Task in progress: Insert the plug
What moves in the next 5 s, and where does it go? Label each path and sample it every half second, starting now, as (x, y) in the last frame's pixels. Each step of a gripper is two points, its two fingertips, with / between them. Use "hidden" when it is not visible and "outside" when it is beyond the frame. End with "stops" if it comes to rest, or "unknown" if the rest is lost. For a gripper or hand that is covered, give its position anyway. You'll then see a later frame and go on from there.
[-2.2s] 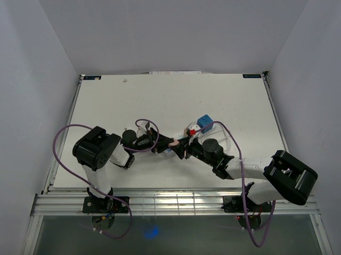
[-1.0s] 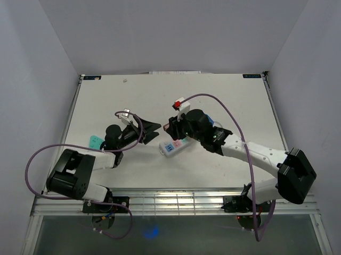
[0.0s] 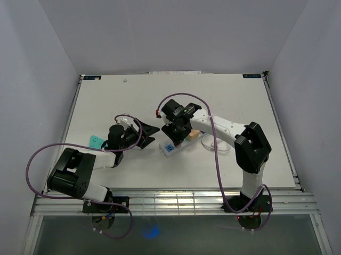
robot's left gripper: (154, 138)/(159, 129) (154, 138)/(159, 129) (155, 138)/(160, 130) (156, 139)/(161, 130) (156, 139)/(161, 131) (159, 142)/(163, 134) (160, 141)/(164, 134) (161, 141)/(164, 133) (158, 140)/(162, 132) (144, 125)/(153, 116) (133, 129)/(146, 120)
robot's right gripper: (176, 145)/(181, 139) (175, 143)/(181, 138) (174, 143)/(180, 137) (174, 143)/(180, 138) (175, 143)/(181, 138) (174, 143)/(180, 138) (172, 141)/(178, 137) (172, 141)/(178, 137) (172, 141)/(178, 137) (172, 141)/(178, 136) (166, 144)/(177, 133)

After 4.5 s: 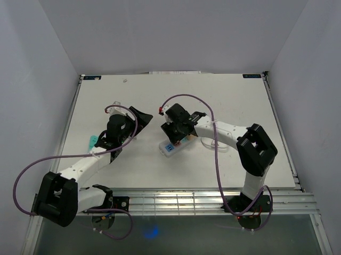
white charger plug: (132, 134) (132, 134) (132, 134) (132, 134) (132, 134) hidden hidden (158, 132) (162, 128) (165, 130) (168, 131)
robot's left gripper: (141, 125)/(151, 116) (132, 130)/(145, 120) (124, 127)/(139, 120) (121, 130)/(136, 126) (125, 132)/(140, 128) (130, 132)/(140, 129) (143, 129)/(153, 126) (155, 132)/(162, 128) (158, 130)/(164, 125) (163, 132)/(169, 127) (166, 135)/(170, 130)
robot's right gripper: (171, 141)/(178, 135) (165, 143)/(177, 132) (171, 136)/(183, 125) (175, 132)/(188, 122) (176, 129)/(190, 120) (176, 129)/(191, 120) (172, 133)/(185, 124) (169, 140)/(180, 131) (168, 140)/(180, 131) (165, 141)/(177, 132) (164, 138)/(176, 132)

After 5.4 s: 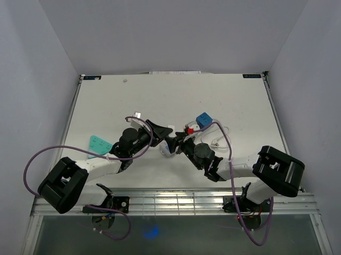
white charger plug: (169, 131) (171, 130) (177, 126) (184, 125) (188, 124) (193, 123) (193, 124) (191, 126) (190, 126) (183, 128) (181, 129)
teal triangular power strip: (101, 148) (101, 148) (101, 148) (101, 148) (102, 148) (104, 148) (118, 147) (135, 147) (136, 147) (136, 147) (143, 143)
robot's left gripper: (168, 134)/(172, 129) (169, 133)/(173, 128) (152, 124)/(161, 115) (100, 137)/(108, 121) (82, 147)/(86, 130) (85, 156)/(87, 140) (115, 149)/(121, 135) (119, 147)/(128, 133) (121, 151)/(132, 140) (123, 154)/(134, 144) (128, 147)/(135, 142)
robot's right gripper: (165, 136)/(175, 132) (167, 134)/(173, 131) (174, 130)/(180, 127) (180, 129)/(187, 127) (183, 128)/(190, 126) (189, 127)/(196, 126) (188, 129)/(195, 127) (187, 130)/(193, 128) (185, 130)/(192, 128) (180, 133)/(185, 130) (178, 134)/(184, 131)

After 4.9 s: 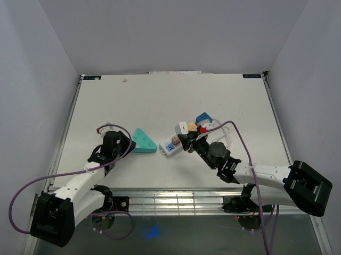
small pink plug: (176, 139) (176, 139) hidden hidden hidden hidden hidden hidden hidden (208, 133) (208, 133)
white charger plug: (182, 129) (180, 130) (183, 127) (186, 126) (186, 127) (183, 132) (177, 141) (174, 141) (171, 141) (168, 144) (169, 142)
teal triangular power strip: (142, 142) (150, 143) (168, 141) (176, 139) (174, 138) (170, 138) (166, 137) stops
long white power strip: (185, 138) (186, 138) (205, 134) (215, 132) stops
orange cube adapter: (192, 132) (192, 131) (211, 126) (221, 123) stops
blue cube adapter: (204, 121) (205, 121) (221, 115) (230, 113) stops
coiled white power cord: (216, 137) (217, 136) (233, 130) (242, 127) stops
robot's left gripper: (128, 148)/(134, 143) (135, 145)/(141, 142) (160, 138)/(166, 137) (162, 133)/(168, 133) (149, 137)/(163, 136) (156, 140)/(168, 138) (155, 141)/(167, 138) (145, 133)/(156, 128) (146, 135)/(156, 129) (147, 134)/(157, 129) (150, 138)/(158, 132)
robot's right gripper: (178, 134)/(184, 131) (177, 135)/(182, 131) (180, 132)/(186, 128) (183, 129)/(188, 125) (184, 132)/(190, 129) (181, 137)/(186, 134) (173, 149)/(178, 146) (174, 143)/(179, 139) (169, 145)/(172, 139) (168, 149)/(170, 143) (168, 146)/(170, 140)

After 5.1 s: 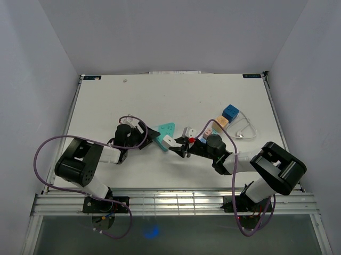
white charger plug: (169, 142) (169, 140) (172, 142) (172, 142) (173, 142) (173, 146) (172, 148) (172, 147) stops
teal triangular power strip: (164, 136) (164, 136) (164, 136) (166, 134) (170, 137) (170, 141) stops
robot's left gripper: (152, 140)/(160, 133) (155, 142)/(162, 135) (154, 138)/(160, 133) (157, 134)/(161, 131) (160, 137)/(164, 135) (161, 141)/(164, 139) stops
robot's right gripper: (169, 147)/(171, 140) (169, 145)/(171, 139) (171, 147)/(173, 140) (171, 147)/(174, 140) (173, 148)/(175, 141) (173, 151)/(176, 145) (171, 153)/(174, 147) (171, 151)/(174, 145) stops

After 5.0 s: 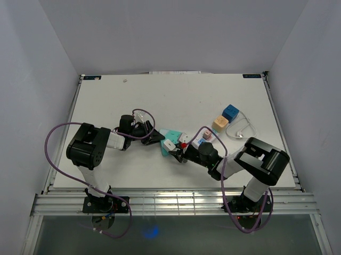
white charger plug: (169, 146) (171, 147) (172, 148) (172, 148) (172, 148) (172, 148) (172, 148) (171, 148) (171, 149) (161, 140) (141, 131)
teal triangular power strip: (170, 141) (171, 141) (172, 142) (172, 142) (172, 142) (172, 142) (172, 142) (172, 142) (171, 143) (156, 135) (133, 130)
robot's left gripper: (161, 141)/(164, 138) (162, 141)/(165, 139) (162, 142)/(165, 139) (162, 142)/(165, 139) (162, 142)/(165, 139) (162, 142)/(165, 139) (162, 142)/(165, 139) (162, 142)/(165, 139) (162, 142)/(165, 140) (151, 139)/(154, 137) (122, 135)/(123, 130)
robot's right gripper: (169, 150)/(172, 145) (170, 151)/(177, 141) (170, 149)/(179, 136) (172, 145)/(173, 142) (176, 140)/(177, 138) (167, 141)/(167, 141) (171, 141)/(171, 141) (167, 142)/(167, 142) (169, 146)/(175, 138) (188, 136)/(202, 127) (189, 135)/(205, 127)

